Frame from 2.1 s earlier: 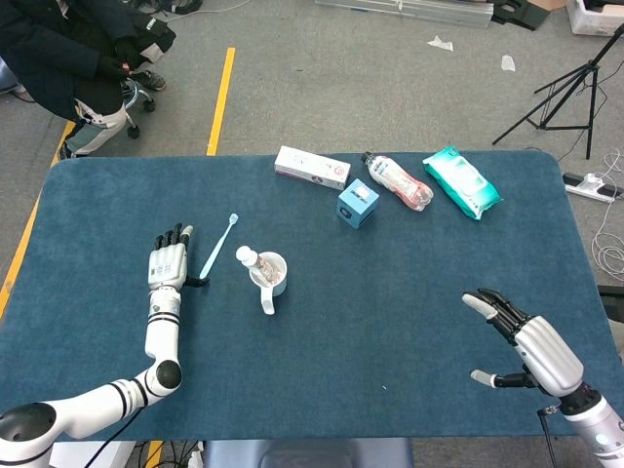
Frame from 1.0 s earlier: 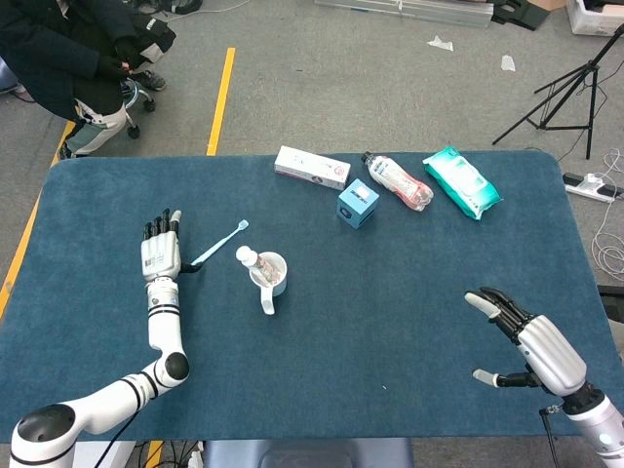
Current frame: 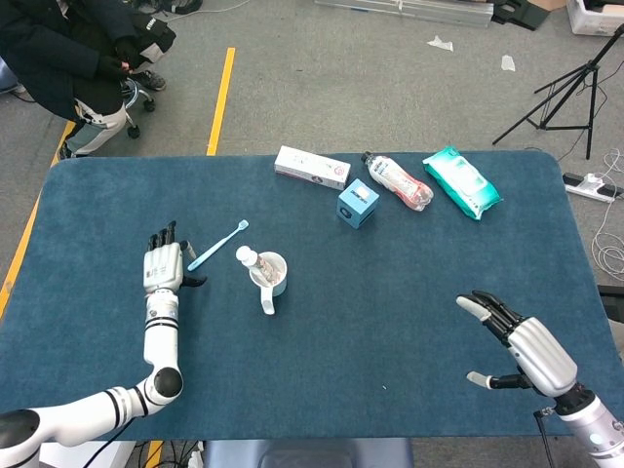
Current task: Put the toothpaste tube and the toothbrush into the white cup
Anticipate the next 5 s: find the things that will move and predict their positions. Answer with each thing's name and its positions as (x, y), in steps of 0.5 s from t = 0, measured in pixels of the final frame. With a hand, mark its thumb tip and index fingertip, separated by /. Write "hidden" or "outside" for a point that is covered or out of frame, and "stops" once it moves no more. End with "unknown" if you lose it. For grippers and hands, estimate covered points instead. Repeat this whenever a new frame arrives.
left robot hand: (207, 278)/(194, 257) (205, 276)/(192, 259) (205, 274)/(191, 259) (199, 268)/(187, 255) (201, 271)/(190, 256) (193, 269)/(180, 255) (200, 266)/(188, 253) (198, 270)/(186, 258) stops

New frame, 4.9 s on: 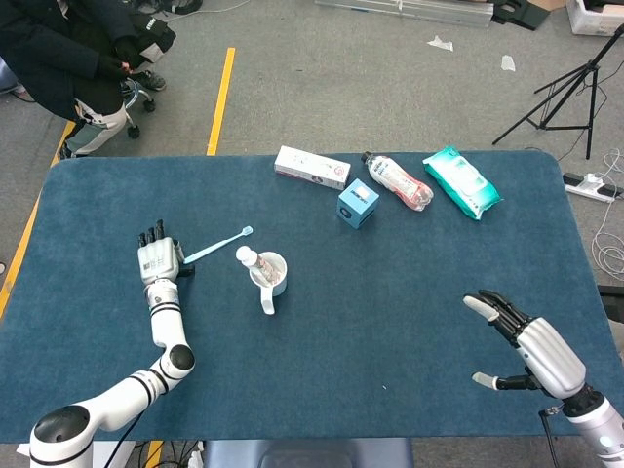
light blue toothbrush: (217, 246) (215, 242) (214, 239) (206, 236) (198, 238) (190, 260) (188, 276) stops
left robot hand: (194, 268)/(183, 261) (194, 266)/(184, 259) (194, 266)/(185, 259) (195, 267)/(185, 261) (192, 270)/(182, 266) (181, 291)/(170, 286) (159, 312)/(150, 310) (168, 313)/(158, 292) (182, 309)/(165, 269) (190, 309)/(168, 259) (191, 312)/(168, 262)

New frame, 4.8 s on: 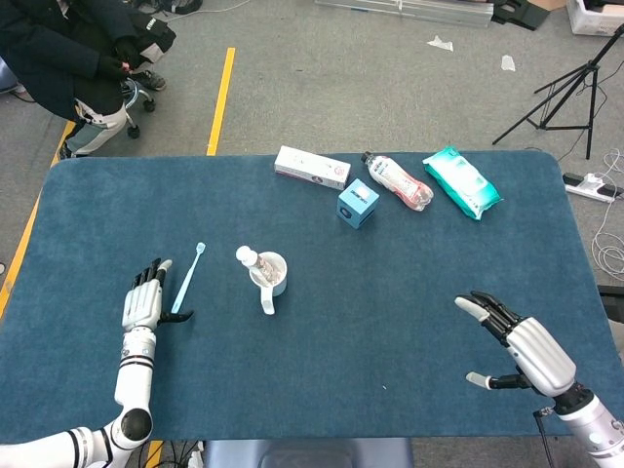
left robot hand: (193, 312)/(171, 262) (187, 313)/(164, 262) (166, 305)/(139, 256) (157, 299)/(128, 250) (167, 300)/(139, 251) (167, 302)/(138, 253) (155, 291)/(122, 245) (170, 285)/(149, 248) (185, 286)/(173, 259) (190, 285)/(179, 266) (192, 286)/(180, 269)

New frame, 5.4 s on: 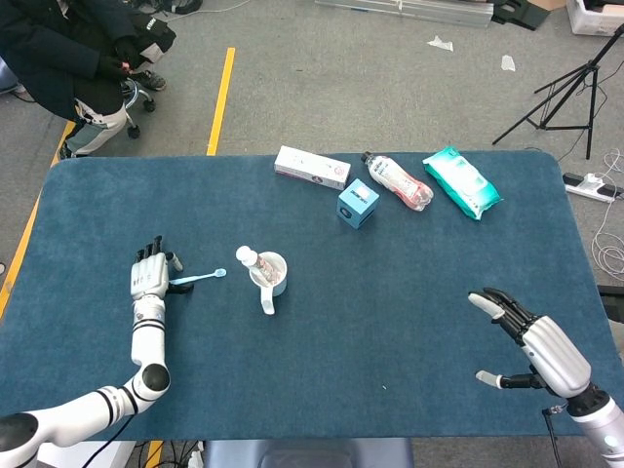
light blue toothbrush: (186, 280) (185, 279) (185, 278) (185, 278) (185, 279) (183, 278) (181, 278) (175, 280) (158, 279) (130, 276) (157, 275)
left robot hand: (193, 285)/(181, 270) (191, 283)/(179, 272) (189, 282)/(179, 274) (188, 283)/(179, 277) (187, 284)/(178, 278) (185, 284)/(177, 278) (183, 284)/(175, 279) (178, 286)/(169, 281) (159, 287)/(151, 281) (131, 284)/(123, 279) (159, 282)/(152, 275)

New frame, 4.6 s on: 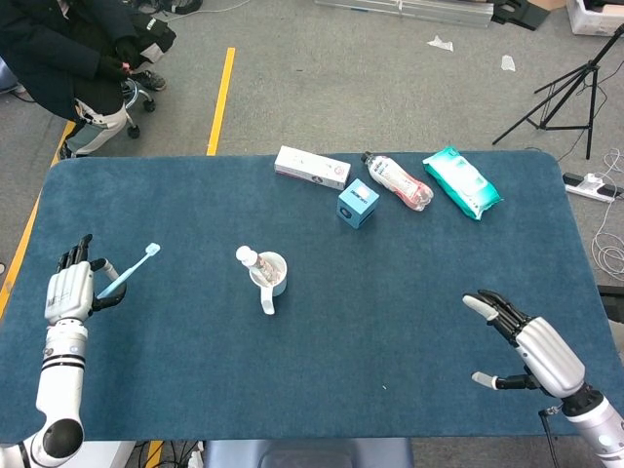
light blue toothbrush: (124, 276) (166, 275) (220, 269) (250, 261) (258, 250) (265, 246) (274, 246) (280, 246) (283, 250) (283, 252) (280, 259)
left robot hand: (126, 284)/(117, 279) (168, 282)/(161, 274) (219, 278)/(213, 270) (249, 271)/(244, 262) (259, 259)/(254, 250) (268, 253)/(263, 245) (278, 251)/(273, 243) (284, 250)/(279, 242) (287, 252)/(285, 244) stops
right robot hand: (473, 375)/(463, 298) (480, 374)/(475, 296) (494, 372)/(499, 291) (501, 371)/(508, 289) stops

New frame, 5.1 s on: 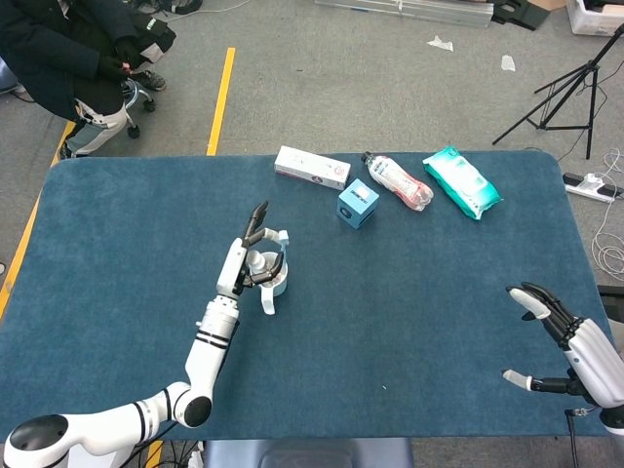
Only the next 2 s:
light blue toothbrush: (280, 260) (271, 284) stops
left robot hand: (282, 253)/(286, 242) (273, 253)/(280, 242) (266, 255)/(273, 231) (199, 288)/(208, 250) (133, 330)/(141, 290)
right robot hand: (504, 372)/(509, 291) (501, 373)/(507, 292) (502, 372)/(508, 291) (507, 363)/(519, 282) (527, 329)/(548, 254)

